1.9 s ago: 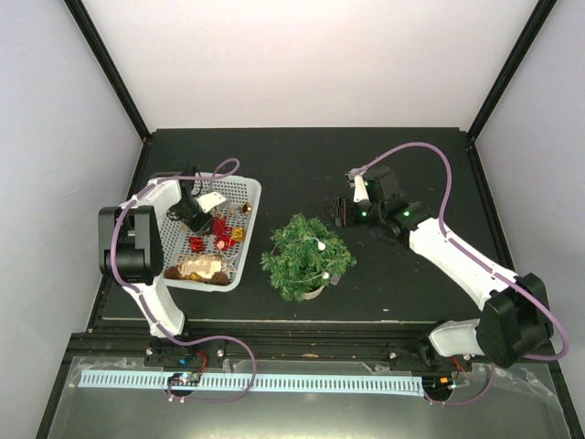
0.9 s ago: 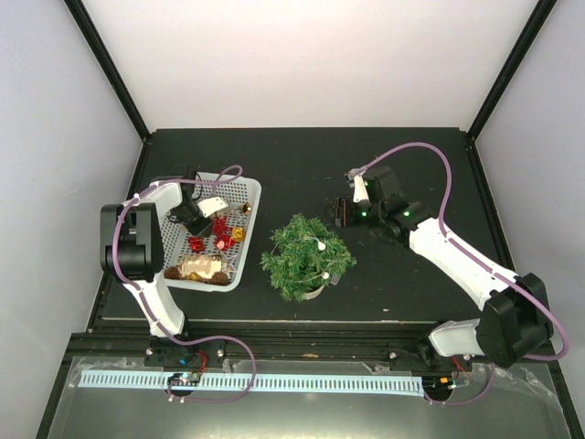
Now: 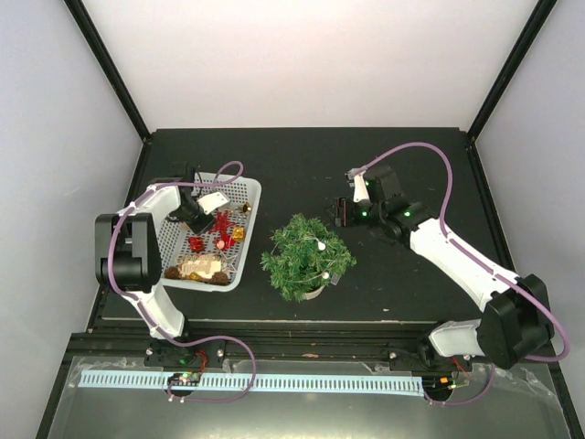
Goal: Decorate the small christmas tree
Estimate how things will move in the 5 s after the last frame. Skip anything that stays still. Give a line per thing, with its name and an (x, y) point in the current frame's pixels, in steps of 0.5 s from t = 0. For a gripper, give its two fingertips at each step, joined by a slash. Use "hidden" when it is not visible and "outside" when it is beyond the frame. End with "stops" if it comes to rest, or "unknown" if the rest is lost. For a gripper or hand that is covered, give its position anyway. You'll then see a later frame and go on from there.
left gripper: (215, 225)/(207, 231) (210, 223)/(202, 230) (212, 217)/(203, 224) (217, 213)/(206, 217) (218, 211)/(207, 215) (224, 213)/(213, 217) (225, 217)/(215, 222) (219, 206)/(209, 212) (218, 206)/(208, 212) (220, 213)/(210, 216) (221, 212)/(211, 215)
right gripper: (326, 202)/(328, 218) (306, 171)/(316, 192) (271, 172)/(280, 192) (292, 177)/(300, 197) (296, 184)/(304, 201) stops

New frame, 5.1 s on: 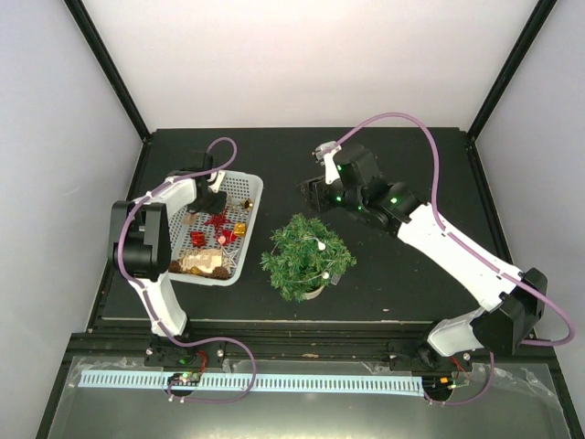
red star tree topper: (218, 219) (218, 218) (212, 219) (208, 215) (199, 202) (204, 188) (205, 189) (203, 201) (205, 202) (223, 194) (243, 211)
left gripper: (221, 211)/(211, 214) (224, 211)/(215, 214) (220, 212)/(215, 214) (215, 209)/(211, 209) (205, 197)/(201, 198) (208, 181)/(205, 183) (209, 177)/(206, 180) (209, 186)/(207, 190) (209, 190)/(207, 194) (204, 194)/(194, 218) (210, 215)/(201, 247)
right gripper: (299, 187)/(306, 205) (298, 187)/(306, 205) (299, 188)/(306, 205) (300, 188)/(308, 205) (301, 188)/(311, 206) (260, 205)/(273, 224) (227, 219)/(239, 235) (203, 208)/(214, 226) (202, 207)/(207, 213) (221, 201)/(224, 206) (241, 216)/(244, 221)

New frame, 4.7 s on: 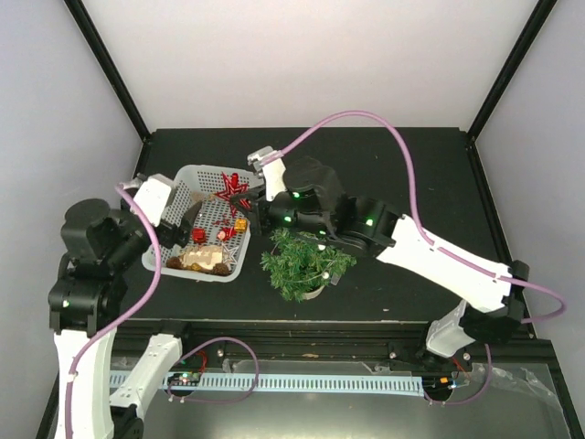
red star tree topper: (233, 191) (251, 228) (264, 256) (253, 256) (239, 253) (225, 251) (240, 239) (235, 230) (221, 230) (216, 232) (214, 233)
left gripper: (200, 202)/(186, 234) (219, 227)/(213, 259) (219, 242)/(227, 276) (200, 239)/(215, 271) (202, 244)/(208, 268) (205, 249)/(200, 264) (201, 236)/(201, 243) (199, 234)/(200, 239) stops
right gripper: (230, 197)/(233, 202) (251, 233)/(252, 238) (264, 261)/(265, 265) (253, 260)/(255, 263) (239, 257)/(240, 260) (224, 253)/(225, 257) (238, 242)/(239, 246) (234, 233)/(235, 237) (218, 235)/(219, 238) (213, 238)/(213, 242) (209, 240)/(210, 244)

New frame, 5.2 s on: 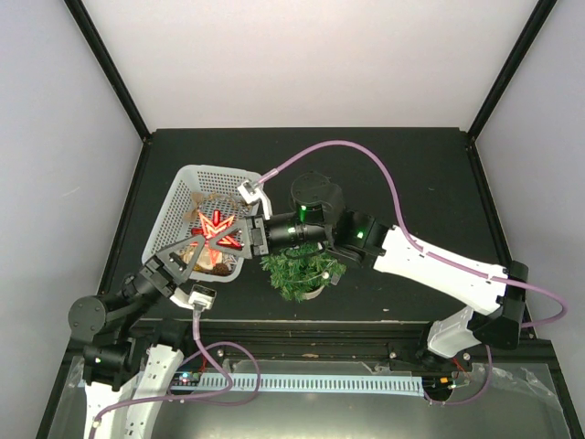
red star tree topper: (215, 233) (210, 218) (230, 232) (247, 248) (256, 255) (260, 262) (261, 263) (261, 259) (270, 234) (294, 198) (301, 202)
left gripper: (202, 236)/(204, 239) (197, 217)/(199, 220) (219, 230)/(220, 234) (240, 245)/(240, 248) (250, 251)/(248, 255) (253, 258)/(251, 261) (253, 259)/(251, 262) (254, 254)/(251, 261) (245, 240)/(246, 265) (234, 242)/(238, 260) (227, 230)/(234, 248)
right gripper: (208, 241)/(209, 245) (248, 225)/(249, 231) (263, 233)/(267, 242) (272, 236)/(278, 247) (259, 249)/(265, 260) (259, 256)/(265, 265) (259, 257)/(264, 264) (262, 255)/(265, 260) (273, 230)/(276, 235) (296, 193)/(299, 198) (301, 195)/(304, 201)

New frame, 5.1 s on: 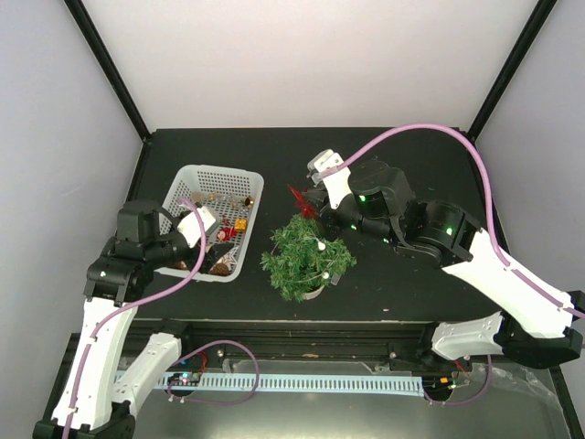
red star tree topper: (303, 203) (299, 208) (298, 208) (299, 205) (299, 203) (298, 208) (298, 214) stops
left gripper: (225, 227)/(233, 245) (225, 227)/(233, 244) (225, 226)/(234, 244) (226, 226)/(234, 244) (227, 225)/(235, 243) (227, 225)/(236, 243) (228, 225)/(237, 243) (229, 225)/(238, 243) (225, 223)/(225, 242) (221, 220)/(208, 240) (214, 213)/(199, 228)
right gripper: (303, 196)/(305, 201) (300, 201)/(302, 207) (299, 200)/(302, 206) (300, 198)/(303, 204) (301, 196)/(303, 201) (299, 201)/(302, 206) (299, 206)/(302, 212) (302, 209)/(306, 217) (317, 207)/(324, 221) (335, 203)/(346, 225) (353, 200)/(360, 224)

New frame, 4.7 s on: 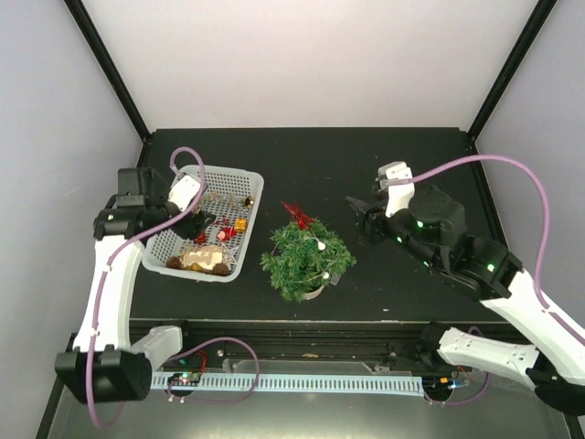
red gift box ornament: (198, 235) (198, 235) (198, 235) (198, 235) (199, 236) (197, 228) (216, 188) (252, 222) (269, 237) (280, 237) (282, 240)
left gripper: (216, 217)/(199, 237) (212, 212)/(198, 224) (207, 214)/(194, 224) (209, 225)/(195, 233) (207, 233)/(196, 237) (203, 226)/(193, 229) (219, 188)/(213, 195) (252, 219)/(247, 228) (269, 233)/(266, 244) (279, 233)/(276, 245) (282, 236)/(279, 248)
right gripper: (346, 198)/(357, 221) (355, 202)/(360, 226) (349, 207)/(352, 229) (344, 209)/(348, 231) (344, 211)/(349, 233) (346, 210)/(351, 233) (352, 209)/(356, 232) (352, 216)/(359, 240) stops

